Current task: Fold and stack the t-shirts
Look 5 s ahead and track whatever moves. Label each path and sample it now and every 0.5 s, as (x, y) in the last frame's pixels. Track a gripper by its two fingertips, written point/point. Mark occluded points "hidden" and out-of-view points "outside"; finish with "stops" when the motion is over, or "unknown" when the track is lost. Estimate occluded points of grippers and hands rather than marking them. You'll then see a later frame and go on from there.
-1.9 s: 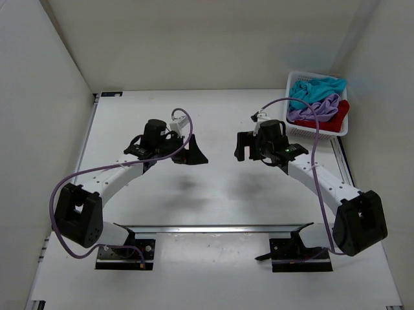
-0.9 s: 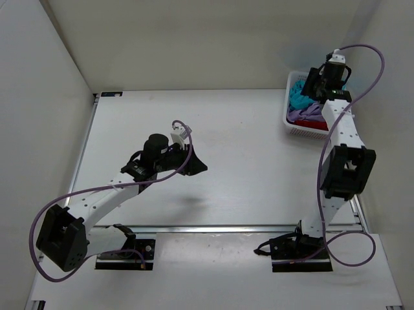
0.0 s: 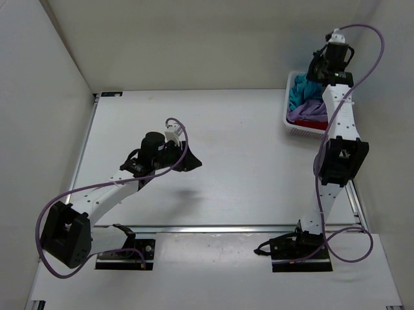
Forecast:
teal t-shirt: (310, 88) (246, 84) (212, 181) (211, 185) (211, 185) (211, 185) (212, 184) (212, 184) (212, 157) (204, 100) (197, 126)
robot's left gripper: (196, 162)/(202, 163) (177, 148)/(184, 147) (165, 146)/(174, 143) (157, 173)/(173, 170) (161, 189)/(173, 188) (157, 183)/(168, 181) (149, 182)/(161, 178) (151, 190)/(162, 185) (167, 163)/(167, 163) (141, 64)/(141, 64) (130, 156)/(147, 146)
robot's right gripper: (308, 71)/(308, 71) (291, 14)/(291, 14) (265, 137)/(269, 138) (232, 166)/(235, 165) (205, 202)/(212, 197) (203, 209)/(210, 202) (209, 209)/(213, 206) (216, 200)/(216, 200) (218, 166)/(218, 166) (244, 31)/(244, 31) (241, 175)/(241, 175)

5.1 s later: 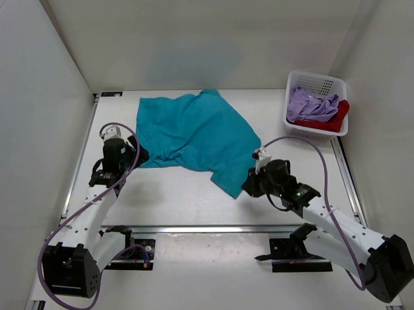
teal t-shirt: (197, 136) (202, 139) (202, 139) (202, 139) (202, 139) (202, 139) (202, 139) (204, 140) (206, 140) (207, 136) (212, 124)
robot's left gripper: (132, 159)/(146, 151) (134, 174)/(140, 168) (137, 169)/(142, 163) (137, 164)/(141, 159) (132, 165)/(143, 149) (136, 165)/(140, 160) (140, 163)/(140, 163) (146, 154)/(146, 154) (155, 160)/(155, 160) (159, 154)/(159, 154) (123, 65)/(123, 65)
robot's right gripper: (242, 186)/(243, 186) (247, 190)/(249, 190) (244, 197)/(247, 197) (244, 197)/(247, 197) (243, 199)/(247, 199) (243, 198)/(247, 198) (242, 200)/(248, 200) (239, 201)/(244, 202) (242, 199)/(246, 200) (250, 188)/(250, 188) (298, 55)/(298, 55)

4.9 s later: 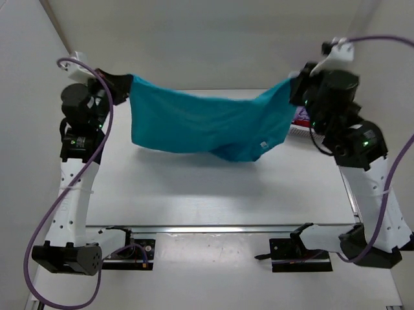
teal t-shirt: (210, 123) (222, 128) (211, 110) (200, 99) (202, 131) (204, 145) (204, 141) (203, 138) stops
robot's left gripper: (130, 76)/(130, 76) (133, 78)/(133, 78) (139, 76)/(139, 76) (125, 73)/(125, 73) (132, 155)/(132, 155) (135, 171)/(135, 171) (138, 162)/(138, 162) (136, 154)/(136, 154) (129, 148)/(133, 143) (135, 174)/(138, 169) (137, 167)/(137, 166)
robot's right gripper: (292, 81)/(292, 81) (288, 45)/(288, 45) (265, 40)/(265, 40) (282, 51)/(282, 51) (266, 164)/(266, 164) (260, 195)/(260, 195) (260, 150)/(260, 150) (256, 132)/(256, 132) (251, 128)/(255, 129) (267, 159)/(270, 160) (263, 163)/(266, 164)

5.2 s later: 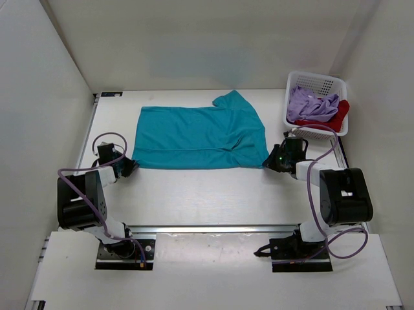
teal t-shirt: (203, 136) (203, 136) (207, 151) (208, 154) (208, 154) (208, 154) (208, 154) (208, 154) (208, 154) (207, 159) (206, 164)
robot's left gripper: (137, 165)/(137, 165) (134, 166)/(134, 166) (130, 181)/(133, 179) (149, 164)/(151, 163) (174, 178)/(175, 178) (176, 178)/(177, 177) (178, 178)/(178, 178) (176, 177)/(177, 177) (176, 178)/(177, 178) (176, 182)/(176, 181) (170, 187)/(171, 186)
robot's right gripper: (264, 164)/(264, 164) (268, 160)/(268, 160) (271, 186)/(271, 186) (265, 175)/(265, 175) (241, 173)/(241, 173) (234, 163)/(234, 163) (237, 157)/(237, 157) (229, 166)/(229, 166) (230, 160)/(230, 160) (226, 185)/(226, 185) (226, 190)/(227, 190)

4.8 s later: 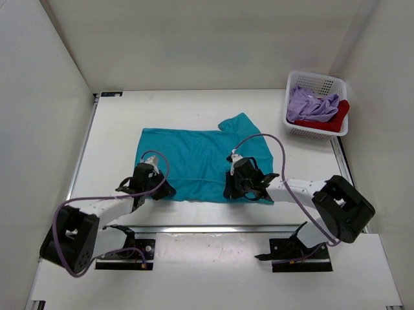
teal t-shirt: (206, 163) (206, 166) (206, 166) (206, 166) (206, 166) (206, 166) (206, 165) (205, 168) (203, 171) (201, 174) (202, 180)
robot's left gripper: (174, 191)/(174, 191) (168, 150)/(170, 149) (148, 129)/(152, 126) (136, 135)/(142, 130) (137, 133)/(146, 128) (141, 132)/(148, 127) (148, 130)/(148, 130) (145, 124)/(145, 124) (143, 132)/(143, 132) (139, 132)/(139, 132) (138, 156)/(138, 156)
robot's right gripper: (225, 195)/(225, 195) (234, 137)/(234, 137) (242, 120)/(244, 120) (239, 108)/(244, 107) (242, 113)/(246, 113) (240, 114)/(243, 114) (241, 115)/(241, 115) (245, 109)/(245, 109) (249, 148)/(249, 148) (255, 170)/(255, 170) (259, 193)/(259, 193)

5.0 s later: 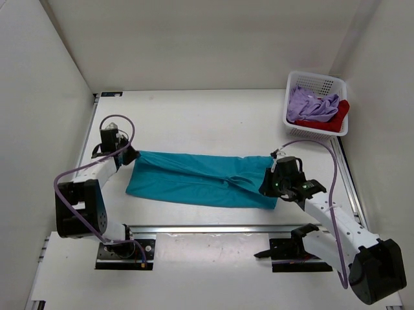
teal t-shirt: (202, 180) (202, 183) (202, 184) (202, 184) (201, 185) (201, 187) (201, 187) (188, 151) stops
robot's left gripper: (138, 154)/(138, 154) (131, 145)/(134, 142) (158, 169)/(160, 167) (145, 173)/(146, 172) (146, 163)/(146, 163) (146, 173)/(147, 172) (174, 158)/(175, 158) (173, 166)/(173, 166) (177, 165)/(177, 165) (179, 166)/(179, 165) (177, 162)/(178, 161)
robot's right gripper: (259, 191)/(259, 191) (257, 196)/(259, 197) (241, 186)/(241, 186) (233, 195)/(233, 195) (236, 190)/(236, 190) (240, 200)/(240, 200) (243, 183)/(243, 183) (212, 118)/(212, 118) (218, 126)/(218, 126) (223, 156)/(223, 156) (222, 145)/(223, 145)

